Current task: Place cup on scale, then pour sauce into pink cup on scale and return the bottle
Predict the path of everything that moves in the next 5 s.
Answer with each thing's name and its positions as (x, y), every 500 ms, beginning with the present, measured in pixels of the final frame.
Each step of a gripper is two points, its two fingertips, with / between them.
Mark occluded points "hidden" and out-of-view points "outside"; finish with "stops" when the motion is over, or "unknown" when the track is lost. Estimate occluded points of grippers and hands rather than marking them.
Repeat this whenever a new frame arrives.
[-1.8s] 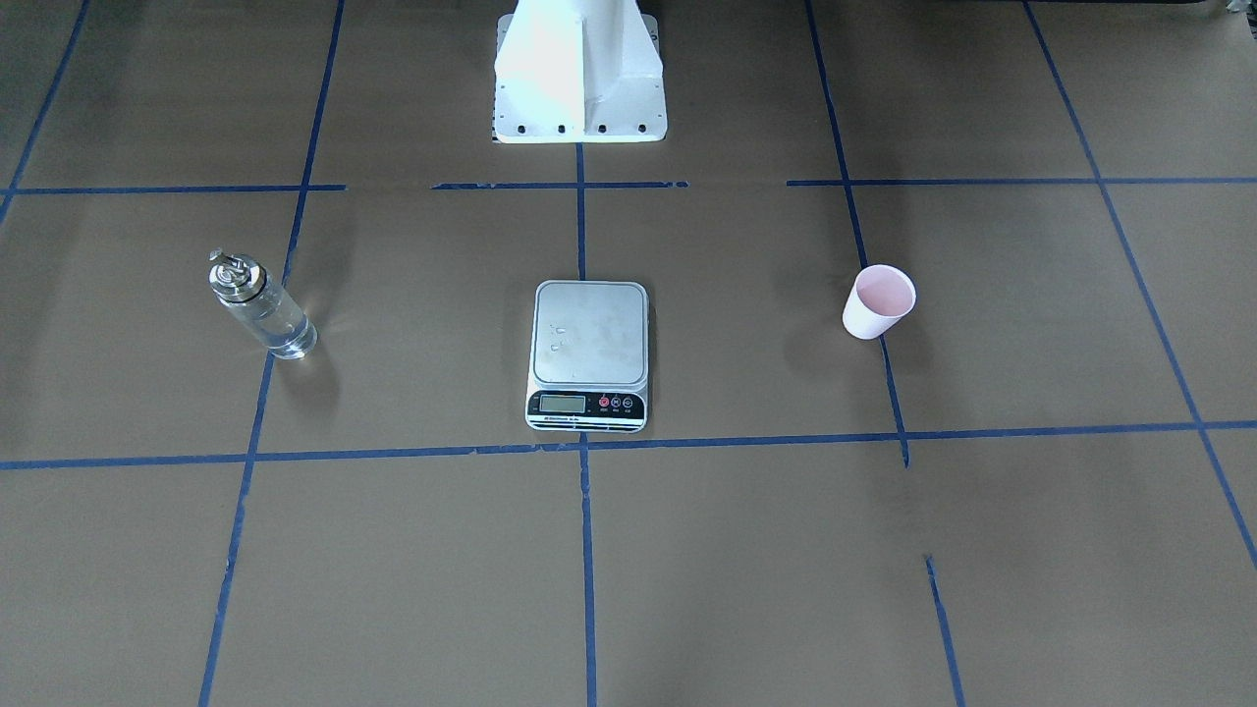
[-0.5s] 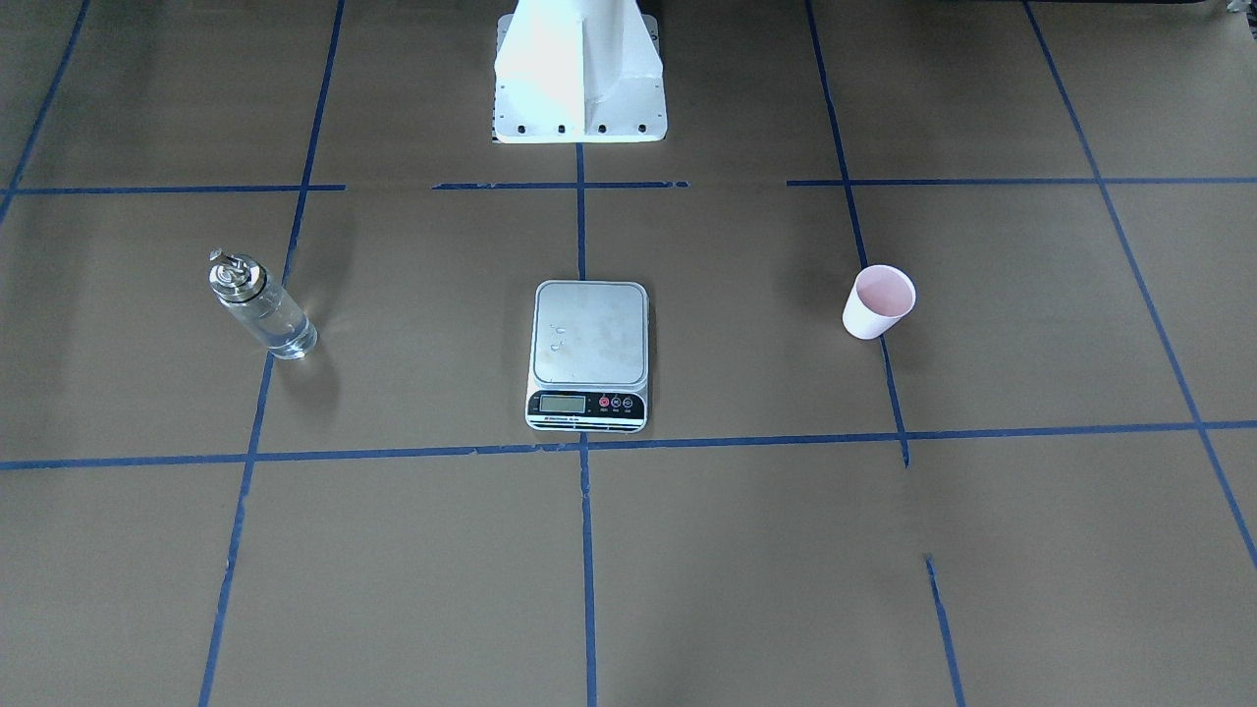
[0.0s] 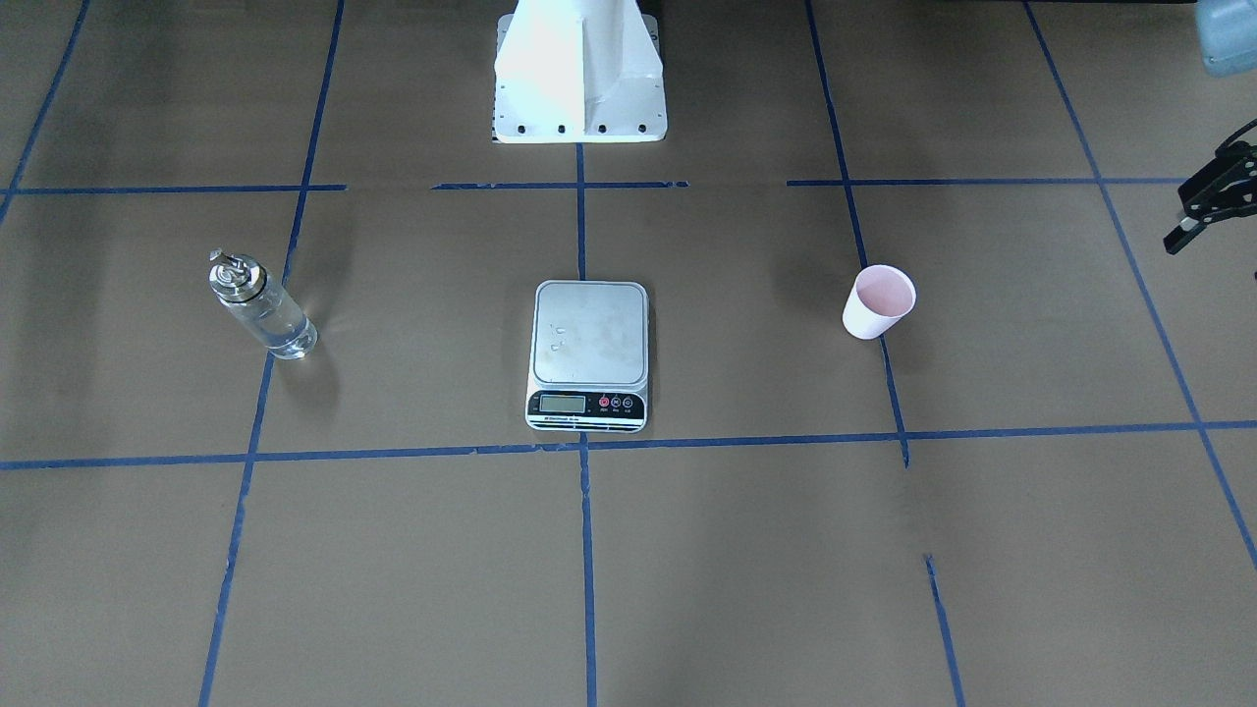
pink cup: (878, 302) (878, 302) (878, 302) (878, 302) (878, 302) (878, 302) (875, 300) (871, 297) (847, 286) (778, 295) (697, 310)
robot's left gripper: outside/(1174, 249) (1105, 284)/(1033, 263) (1011, 291)/(944, 284) (963, 291)/(900, 292) (956, 299)/(894, 302) (940, 298)/(881, 299) (921, 296)/(874, 295) (896, 295)/(892, 295) (883, 281)/(881, 281) (830, 270)/(828, 271) (742, 298)/(740, 299)
robot's right gripper: outside outside outside outside outside outside outside outside (10, 250)/outside (93, 196)/(10, 202) (186, 174)/(105, 174)

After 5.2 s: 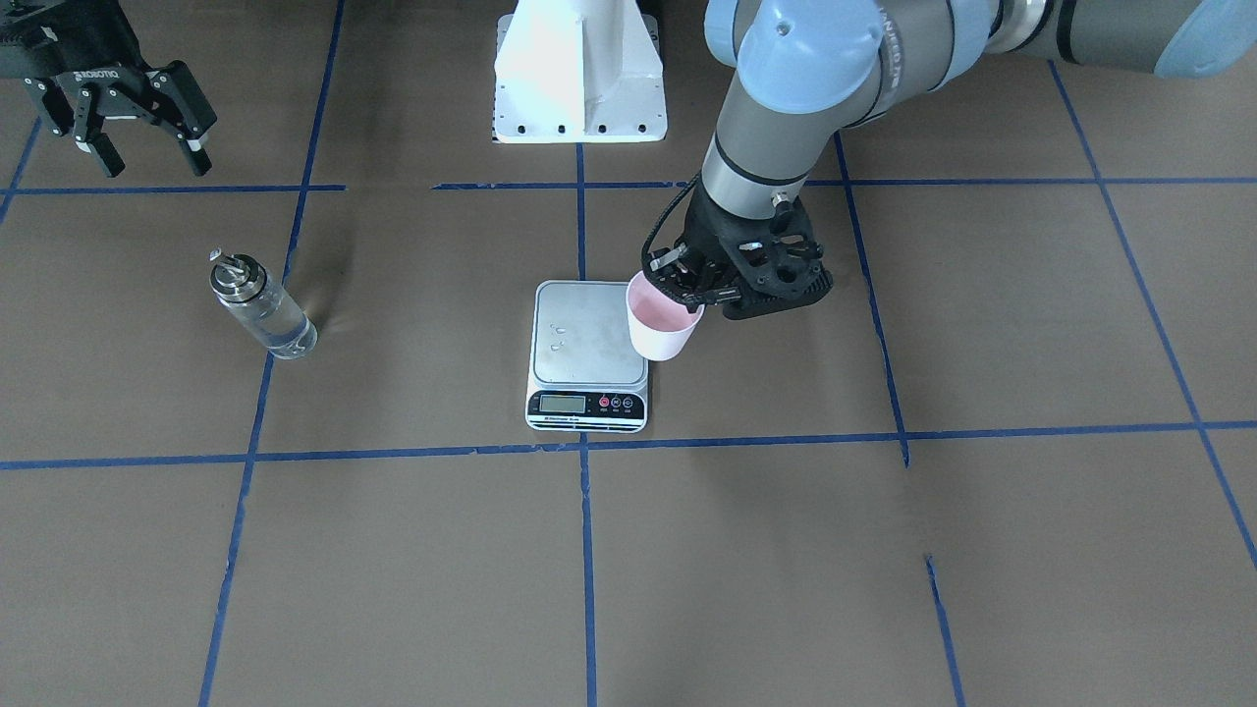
pink cup: (662, 316) (628, 322) (594, 329) stops
robot's left gripper: (697, 305)/(694, 305) (646, 318)/(643, 319) (622, 320)/(619, 321) (617, 315)/(615, 316) (622, 314)/(618, 315) (643, 295)/(594, 303) (683, 270)/(604, 279) (729, 251)/(647, 254) (832, 239)/(748, 234) (902, 229)/(816, 221) (935, 231)/(848, 223)
robot's right gripper: (204, 169)/(123, 172) (246, 177)/(164, 182) (269, 181)/(187, 184) (270, 185)/(186, 187) (275, 190)/(193, 191) (281, 198)/(201, 198) (291, 216)/(212, 216) (286, 242)/(211, 246) (298, 263)/(224, 266) (296, 278)/(221, 278) (310, 287)/(235, 287)

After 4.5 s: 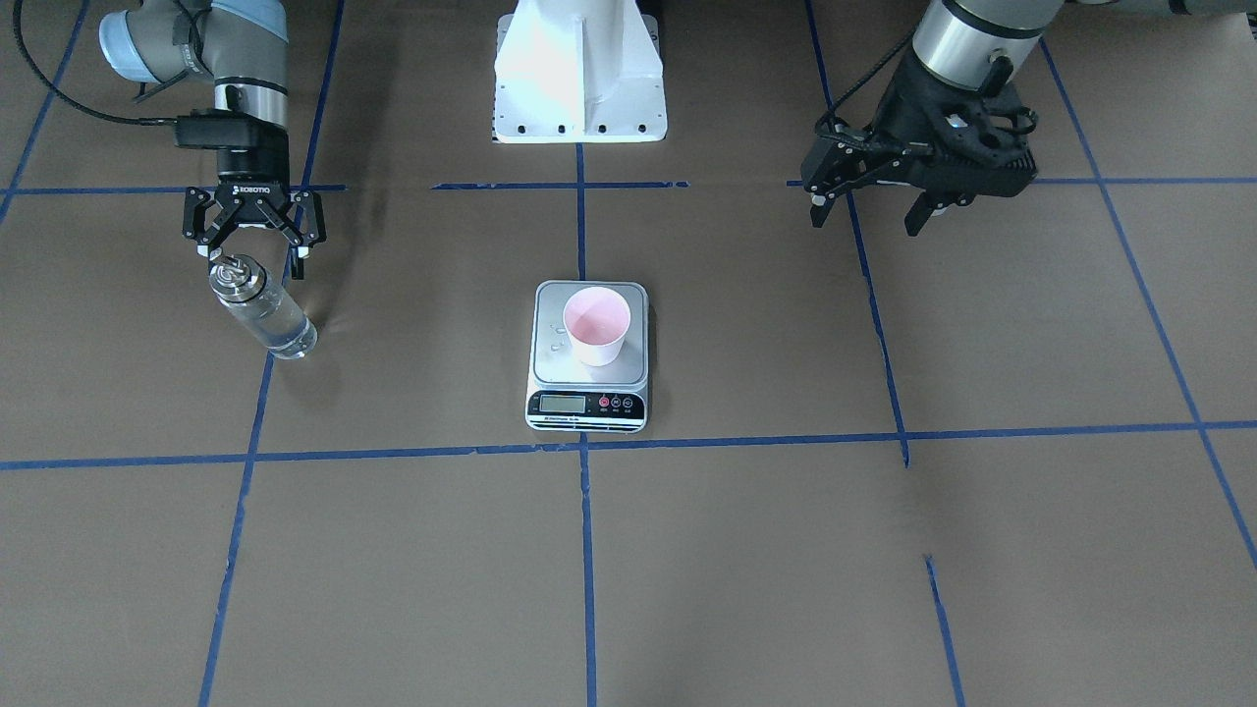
clear glass bottle with metal spout: (263, 306) (263, 306) (263, 306) (263, 306) (263, 306) (263, 306) (264, 299) (265, 285) (266, 270) (263, 265) (255, 268)
robot's left gripper: (905, 229)/(818, 221) (936, 231)/(849, 223) (941, 226)/(853, 218) (943, 220)/(854, 213) (943, 215)/(854, 208) (944, 207)/(855, 201) (944, 206)/(854, 200) (944, 205)/(854, 198) (945, 200)/(855, 193) (947, 199)/(858, 192) (980, 205)/(889, 196)
robot's right gripper: (297, 279)/(222, 279) (310, 287)/(235, 287) (300, 296)/(224, 295) (310, 305)/(233, 303) (309, 316)/(232, 314) (306, 326)/(229, 322) (314, 330)/(246, 327) (312, 323)/(255, 324) (313, 299)/(251, 303) (308, 288)/(242, 292) (306, 295)/(237, 296)

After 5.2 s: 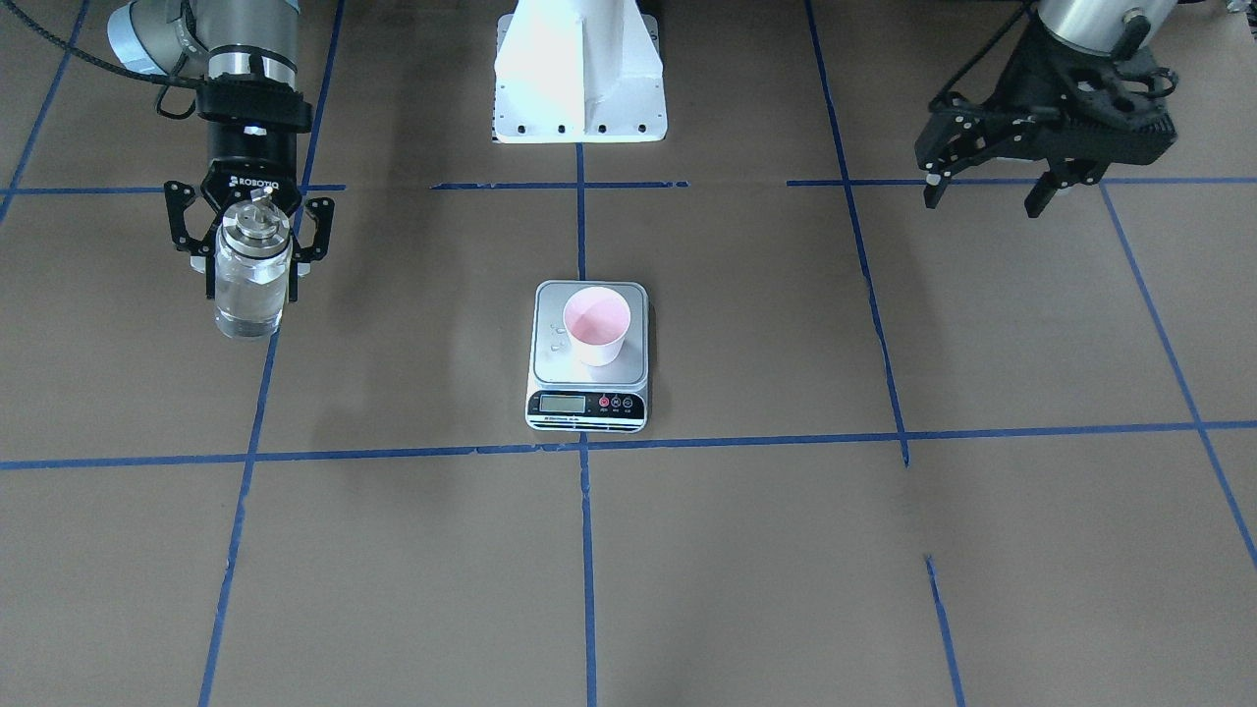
clear glass bottle with metal spout: (251, 269) (274, 278) (296, 287) (342, 286) (390, 285) (422, 301) (447, 313) (453, 317) stops
robot's left gripper: (1021, 211)/(928, 202) (1175, 243)/(1072, 227) outside/(1240, 271) outside outside outside outside outside outside outside outside
robot's right gripper: (294, 297)/(223, 295) (331, 294)/(260, 291) (331, 318)/(264, 309) (361, 310)/(297, 302) (421, 306)/(365, 296) (450, 323)/(401, 310) (469, 335)/(429, 320) (464, 336)/(434, 317) (469, 344)/(448, 322) stops

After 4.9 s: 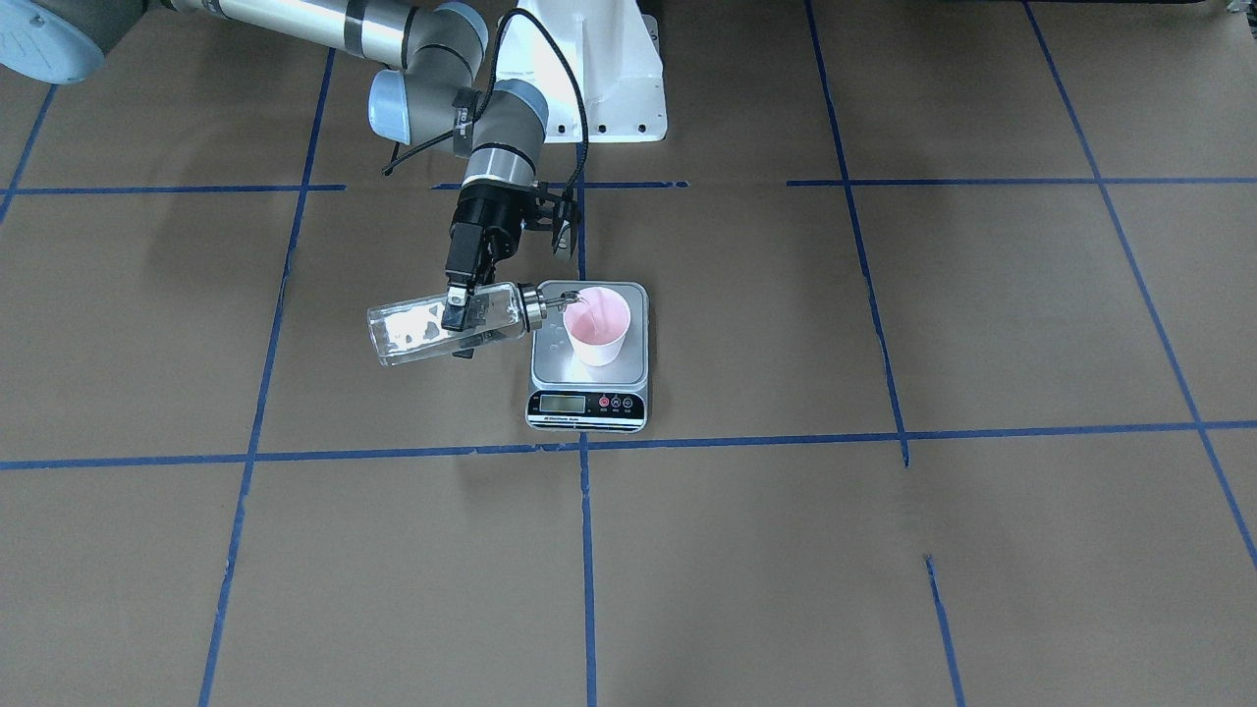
clear glass bottle with metal spout: (460, 322) (459, 321) (457, 320) (454, 319) (451, 318) (451, 317) (452, 315) (453, 312) (449, 311) (445, 311) (433, 315)
robot's right gripper: (465, 348)/(457, 322) (464, 346)/(457, 320) (462, 346)/(455, 319) (455, 347)/(450, 319) (455, 346)/(450, 318) (456, 345)/(450, 316) (461, 342)/(452, 313) (467, 338)/(452, 309) (471, 337)/(452, 308) (477, 335)/(443, 312) (462, 336)/(411, 319)

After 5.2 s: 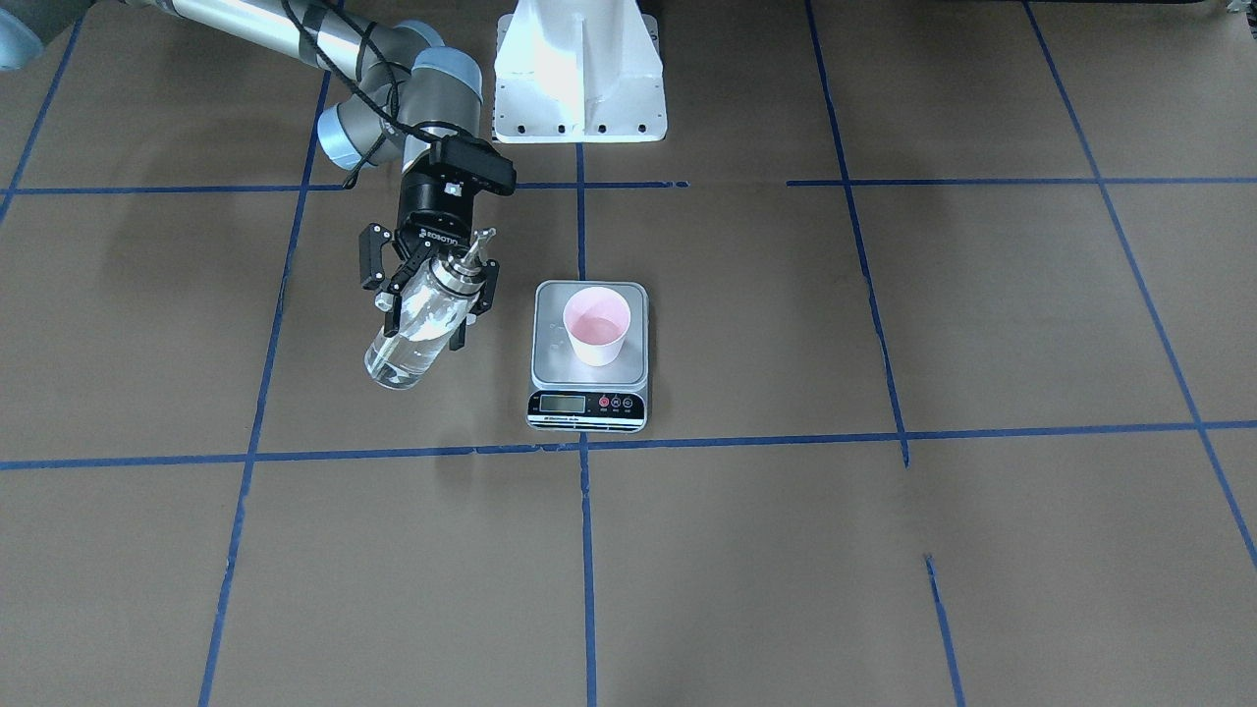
clear glass bottle with metal spout: (426, 318) (329, 337) (259, 352) (216, 362) (198, 365) (191, 362) (206, 345) (220, 329) (234, 326) stops
robot's right gripper: (458, 339)/(402, 327) (389, 360)/(324, 361) (281, 381)/(218, 381) (249, 394)/(189, 392) (233, 396)/(175, 390) (221, 394)/(164, 387) (235, 371)/(180, 364) (249, 361)/(194, 355) (264, 355)/(210, 350) stops

